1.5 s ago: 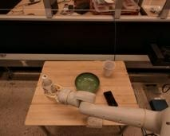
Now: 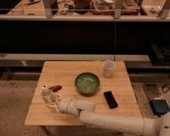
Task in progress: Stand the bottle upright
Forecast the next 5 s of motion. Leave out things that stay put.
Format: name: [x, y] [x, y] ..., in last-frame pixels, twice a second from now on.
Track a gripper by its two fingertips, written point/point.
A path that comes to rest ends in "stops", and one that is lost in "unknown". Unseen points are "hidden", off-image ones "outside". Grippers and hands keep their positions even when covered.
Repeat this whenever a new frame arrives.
clear plastic bottle: [49, 96] [50, 100] [50, 102] [51, 103] [50, 105] [50, 109] [49, 110] [50, 111] [48, 111] [50, 110] [50, 108]
robot's right gripper: [49, 99]/[48, 100] [50, 102]/[49, 103] [50, 105]/[50, 106] [52, 103]/[48, 109] [56, 100]/[46, 116] [57, 100]/[46, 118] [58, 100]/[47, 119] [60, 98]/[51, 117] stops

